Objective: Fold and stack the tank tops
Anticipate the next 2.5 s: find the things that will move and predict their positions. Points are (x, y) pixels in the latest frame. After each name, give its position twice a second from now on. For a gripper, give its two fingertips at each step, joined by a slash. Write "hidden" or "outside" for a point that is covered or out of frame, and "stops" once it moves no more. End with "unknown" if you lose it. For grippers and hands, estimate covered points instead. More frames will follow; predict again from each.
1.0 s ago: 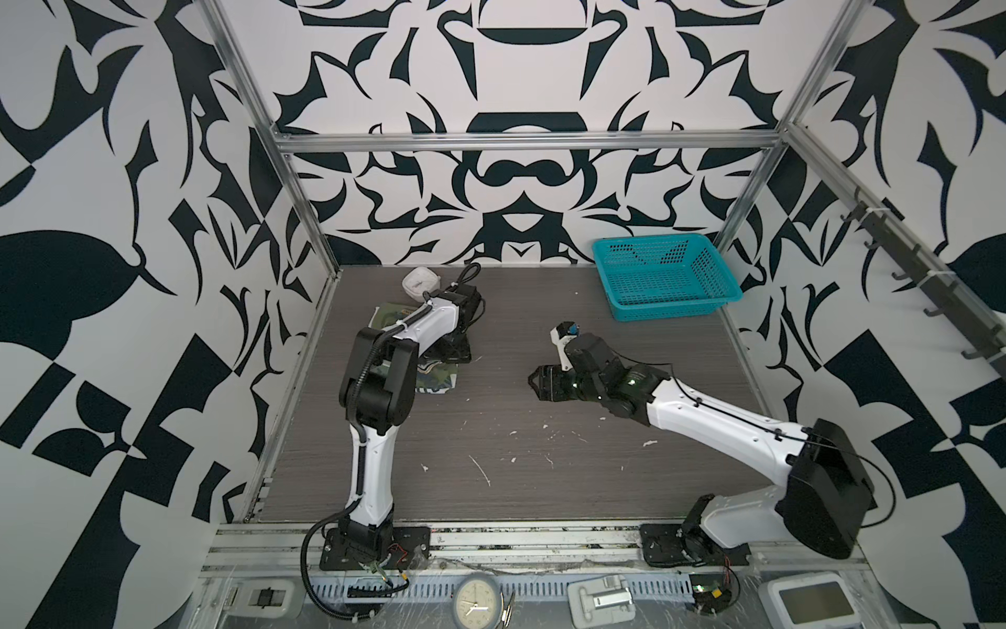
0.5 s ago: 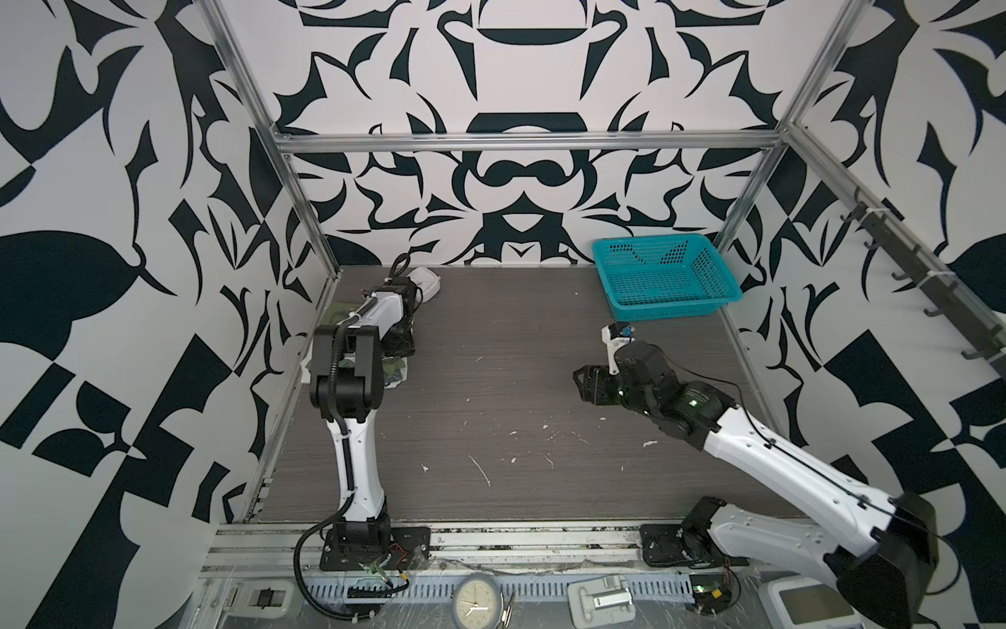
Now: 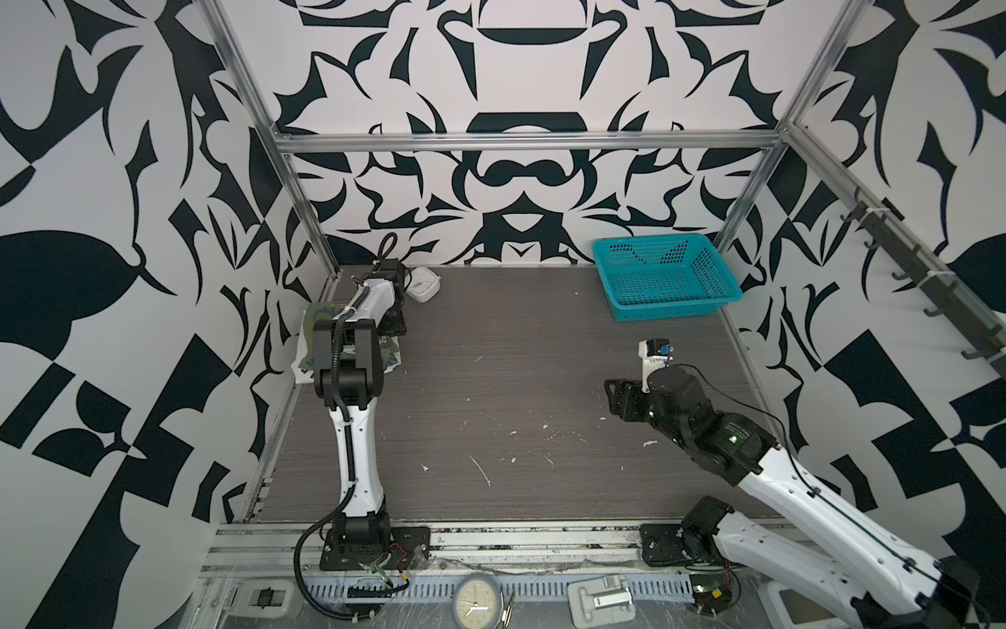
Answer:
robot's left gripper: (360, 336)/(388, 334) (362, 323)/(403, 315) (345, 373)/(388, 358) (351, 376)/(389, 365) (350, 367)/(387, 354) (351, 367)/(388, 354)
robot's right gripper: (605, 383)/(634, 384) (616, 375)/(658, 374) (649, 363)/(693, 365) (638, 366)/(678, 366) stops

